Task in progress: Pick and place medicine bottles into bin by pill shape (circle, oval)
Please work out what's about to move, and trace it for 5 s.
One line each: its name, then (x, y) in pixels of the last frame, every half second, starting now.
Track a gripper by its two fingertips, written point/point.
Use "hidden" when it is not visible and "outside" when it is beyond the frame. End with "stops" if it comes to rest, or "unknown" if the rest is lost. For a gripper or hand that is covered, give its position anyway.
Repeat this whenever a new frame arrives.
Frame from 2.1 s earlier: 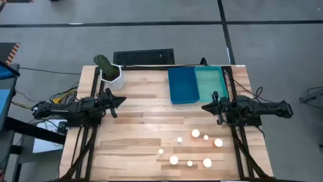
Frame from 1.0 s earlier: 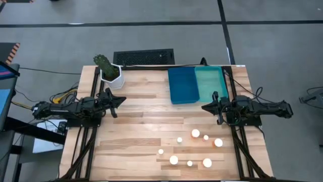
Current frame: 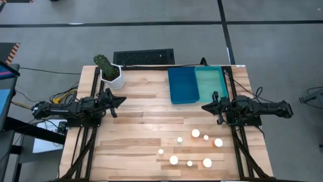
robot's left gripper: (127, 98)/(127, 98) (126, 97)/(126, 97) (124, 93)/(124, 93) (117, 85)/(116, 86) (108, 73)/(103, 77) (117, 72)/(115, 77) (117, 71)/(116, 76) stops
robot's right gripper: (202, 108)/(202, 107) (202, 108)/(202, 107) (202, 107)/(202, 106) (216, 94)/(214, 90) (219, 93)/(219, 87) (225, 109)/(227, 105) (229, 113)/(231, 109) (227, 117)/(229, 112) (230, 131)/(232, 124) (225, 139)/(230, 129) (221, 144)/(227, 133)

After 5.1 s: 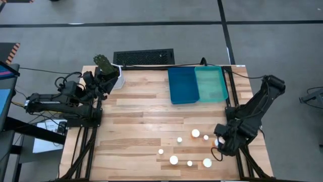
large amber pill bottle: (217, 143) (217, 143) (217, 143) (217, 143) (217, 143) (217, 143) (216, 143) (218, 142) (217, 122) hidden hidden
robot's right gripper: (220, 145)/(225, 133) (218, 145)/(222, 133) (218, 147)/(221, 134) (217, 149)/(220, 137) (217, 148)/(219, 137) (217, 149)/(220, 138) (217, 146)/(218, 139) (217, 145)/(220, 139) (218, 123)/(222, 117) (208, 96)/(214, 91) (205, 73)/(211, 69)

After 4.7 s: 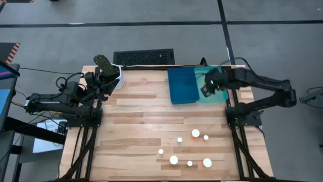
robot's right gripper: (206, 85)/(212, 82) (203, 71)/(209, 68) (199, 73)/(205, 70) (197, 74)/(203, 71) (199, 77)/(204, 74) (196, 78)/(202, 75) (195, 77)/(202, 74) (196, 76)/(204, 71) (197, 69)/(203, 64) (194, 83)/(196, 74) (194, 108)/(193, 99)

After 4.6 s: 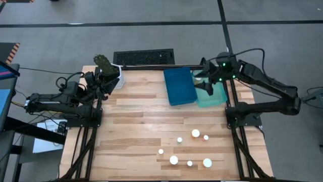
large amber pill bottle: (195, 134) (195, 134) (195, 134) (195, 134) (195, 134) (195, 134) hidden hidden hidden (199, 112) hidden
robot's right gripper: (193, 87)/(194, 78) (196, 112)/(195, 102) (201, 124)/(202, 113) (205, 133)/(208, 123) (198, 134)/(200, 122) (194, 137)/(196, 125) (194, 138)/(195, 127) (195, 137)/(196, 129) (195, 136)/(196, 129) (200, 115)/(203, 108) (204, 90)/(210, 86)

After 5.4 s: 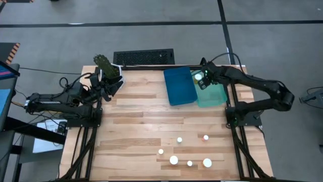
robot's right gripper: (204, 80)/(210, 76) (202, 77)/(208, 74) (200, 79)/(206, 76) (201, 79)/(207, 76) (201, 79)/(207, 76) (201, 75)/(209, 72) (194, 79)/(200, 73) (189, 104)/(189, 96) (196, 127)/(195, 118) (205, 135)/(206, 126) (208, 137)/(209, 128)

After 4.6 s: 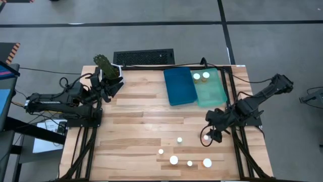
large amber pill bottle: (206, 163) (206, 163) (206, 163) (206, 163) (206, 163) (207, 163) (207, 162) (207, 161) (209, 149) (207, 122) hidden
robot's right gripper: (207, 135)/(208, 126) (209, 141)/(210, 132) (209, 161)/(209, 151) (209, 169)/(207, 158) (208, 169)/(207, 158) (208, 171)/(207, 159) (208, 169)/(207, 159) (207, 167)/(207, 159) (208, 158)/(208, 151) (207, 118)/(210, 112) (203, 90)/(208, 86)

